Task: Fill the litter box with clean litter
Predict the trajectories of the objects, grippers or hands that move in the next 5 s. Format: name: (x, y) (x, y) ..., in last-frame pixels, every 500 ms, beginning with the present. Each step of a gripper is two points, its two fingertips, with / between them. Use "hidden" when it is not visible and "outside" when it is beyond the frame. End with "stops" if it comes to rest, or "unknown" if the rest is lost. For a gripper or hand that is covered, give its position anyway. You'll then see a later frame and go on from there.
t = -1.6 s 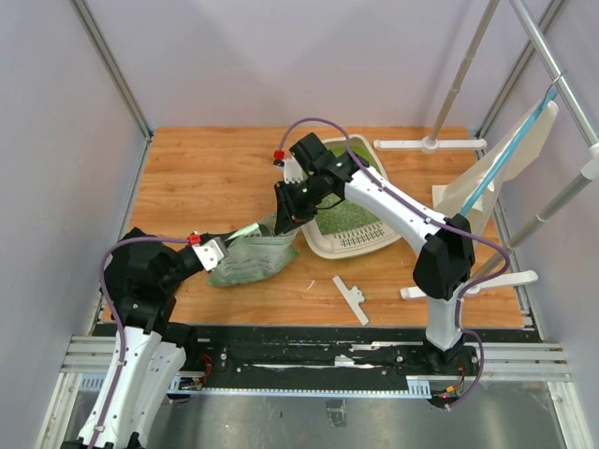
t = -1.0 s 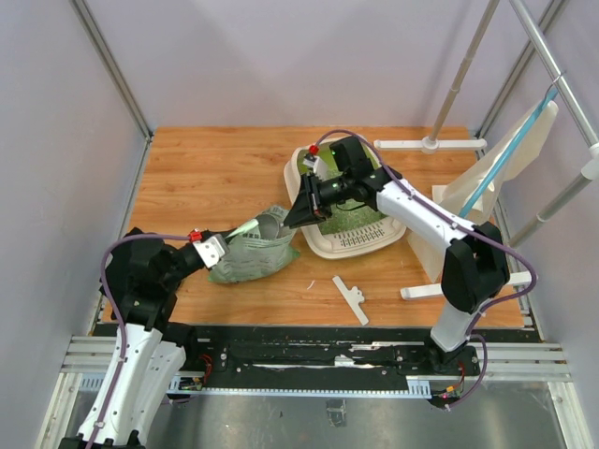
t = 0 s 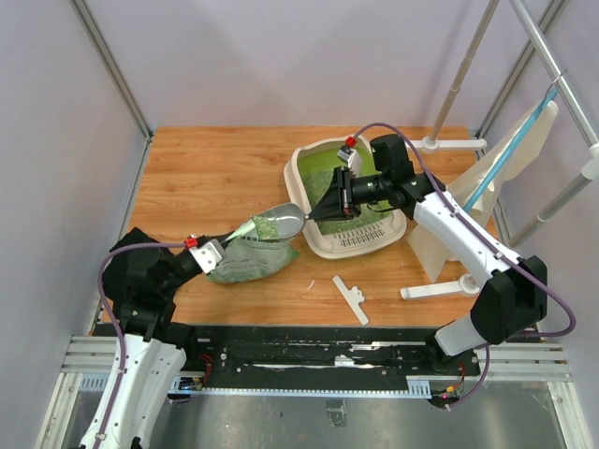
metal scoop: (285, 221) (285, 225) (285, 229) (283, 230) (281, 231) (283, 229) (289, 226) (299, 220) (316, 205) (337, 188) (351, 178)
cream cloth on blue hanger: (480, 187) (480, 187) (480, 187) (480, 187) (480, 187) (480, 187) (480, 187) (480, 187) (484, 187) (490, 185) (491, 180)
robot's right gripper: (310, 216)/(314, 218) (312, 218)/(315, 220) (310, 224)/(313, 227) (306, 229)/(308, 232) (307, 229)/(309, 233) (309, 227)/(312, 230) (316, 222)/(319, 225) (328, 219)/(331, 222) (345, 206)/(347, 210) (363, 190)/(365, 194) (371, 181)/(375, 185)

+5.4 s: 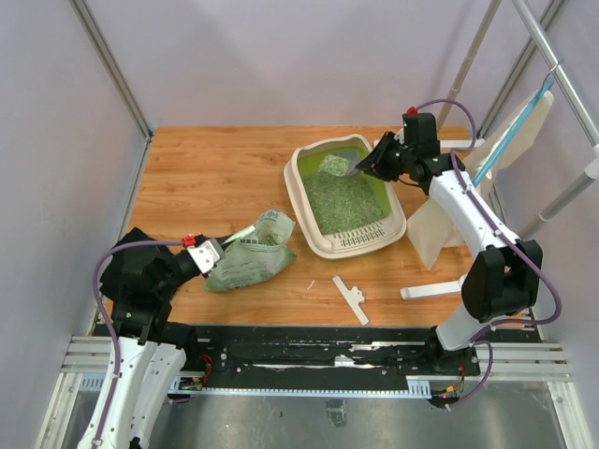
metal scoop: (343, 165) (357, 175) (371, 186) (358, 200) (367, 190) (357, 189) (330, 198) (304, 207) hidden hidden (267, 227)
cream cloth on blue hanger: (479, 180) (481, 181) (483, 183) (485, 183) (485, 177) (488, 174) stops
robot's right gripper: (360, 167)/(365, 170) (373, 163)/(379, 166) (386, 185)/(392, 187) (370, 203)/(376, 204) (389, 192)/(396, 192) (375, 190)/(383, 189) (354, 192)/(361, 191) (328, 202)/(333, 199) (298, 215)/(304, 211) (274, 242)/(279, 237) (275, 239)/(280, 237)

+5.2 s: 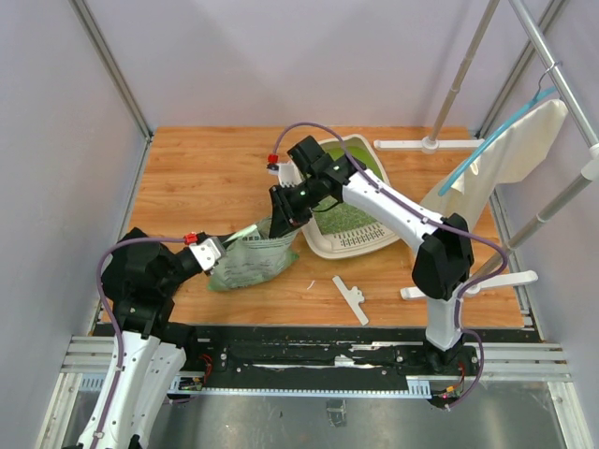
metal scoop: (267, 227) (271, 229) (277, 228) (282, 229) (283, 228) (283, 226) (282, 226) (284, 228) (282, 229) (281, 226) (284, 223)
green litter bag: (253, 257) (254, 254) (254, 254) (255, 255) (253, 257) (248, 257) (243, 257) stops
robot's right gripper: (270, 238)/(275, 237) (282, 228)/(286, 230) (298, 221)/(301, 224) (305, 223)/(309, 224) (308, 224)/(312, 226) (309, 216)/(313, 217) (308, 220)/(312, 222) (313, 222)/(315, 225) (301, 223)/(304, 225) (311, 224)/(313, 227) (309, 217)/(312, 220)

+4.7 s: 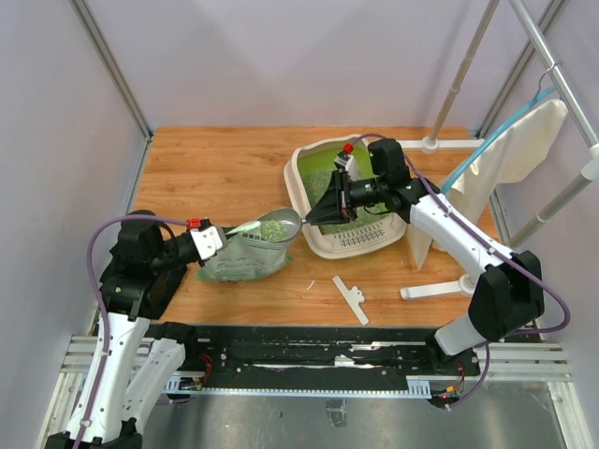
metal scoop: (282, 224) (285, 223) (291, 223) (288, 224) (287, 225) (286, 226) (283, 227) (283, 227) (289, 226) (294, 224) (307, 215)
robot's right gripper: (307, 218)/(310, 221) (311, 217)/(314, 220) (321, 217)/(323, 220) (321, 221)/(323, 225) (316, 222)/(318, 226) (312, 222)/(314, 226) (307, 224)/(309, 227) (308, 224)/(309, 228) (318, 222)/(320, 226) (327, 223)/(328, 226) (338, 216)/(339, 219)

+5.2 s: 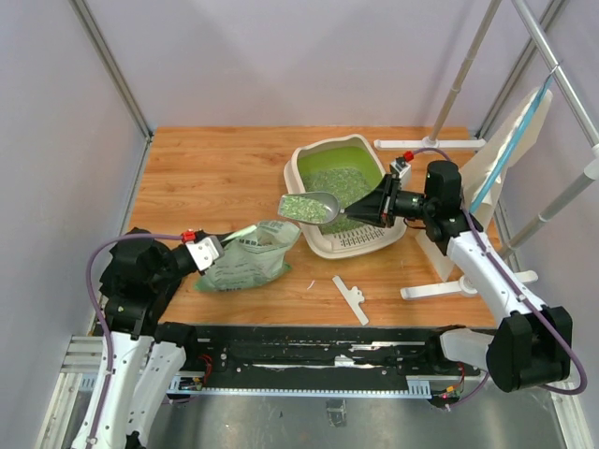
metal scoop: (315, 209) (339, 200) (362, 199) (362, 172) (368, 163) (374, 180) (373, 206) (361, 192) (371, 196) (379, 199) (378, 199)
cream cloth on blue hanger: (484, 180) (490, 181) (492, 180) (474, 165) (473, 158) (483, 162) (490, 168) (475, 166) (476, 171) (478, 177) (469, 180)
robot's left gripper: (234, 235)/(234, 235) (235, 241)/(235, 242) (234, 246)/(235, 246) stops
robot's right gripper: (346, 210)/(347, 214) (365, 203)/(368, 207) (381, 203)/(386, 207) (374, 172)/(379, 175) (383, 162)/(388, 165) (396, 185)/(402, 188) (389, 210)/(395, 213) (375, 195)/(380, 197) (383, 197)/(389, 199) (399, 203)/(406, 203) (393, 206)/(400, 205)

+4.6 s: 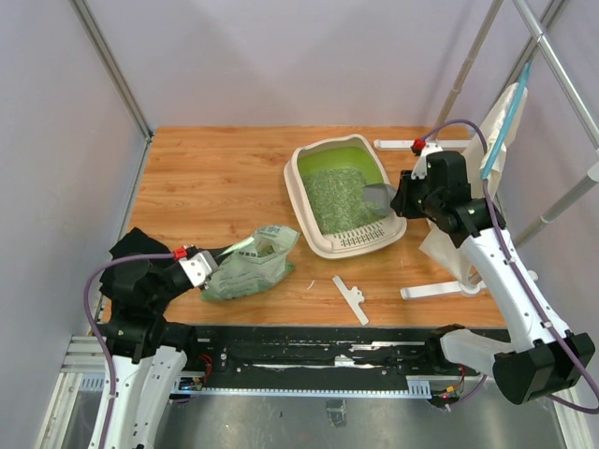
metal scoop: (381, 198) (377, 200) (361, 209) (332, 255) (320, 282) (302, 298) (282, 296) stops
green litter bag: (251, 264) (251, 265) (249, 265) (248, 258) (249, 253) (250, 250) (248, 252) (247, 254) (247, 254) (252, 254) (262, 257)
cream cloth on blue hanger: (478, 178) (466, 181) (480, 177) (483, 163) (479, 153) (479, 145) stops
robot's left gripper: (233, 248)/(234, 248) (233, 248)/(234, 248) (230, 246)/(230, 246) (221, 233)/(222, 234) (229, 232)/(230, 233) (229, 233)/(229, 233) (227, 234)/(228, 235) (226, 235)/(226, 236) (227, 235)/(227, 235) (231, 235)/(232, 236) (242, 240)/(242, 241)
robot's right gripper: (394, 203)/(401, 203) (392, 207)/(399, 205) (379, 218)/(385, 217) (357, 263)/(361, 262) (343, 292)/(347, 291) (321, 294)/(326, 292) (299, 292)/(303, 292) (304, 299)/(318, 299) (316, 294)/(336, 291) (311, 267)/(326, 251) (300, 249)/(302, 214)

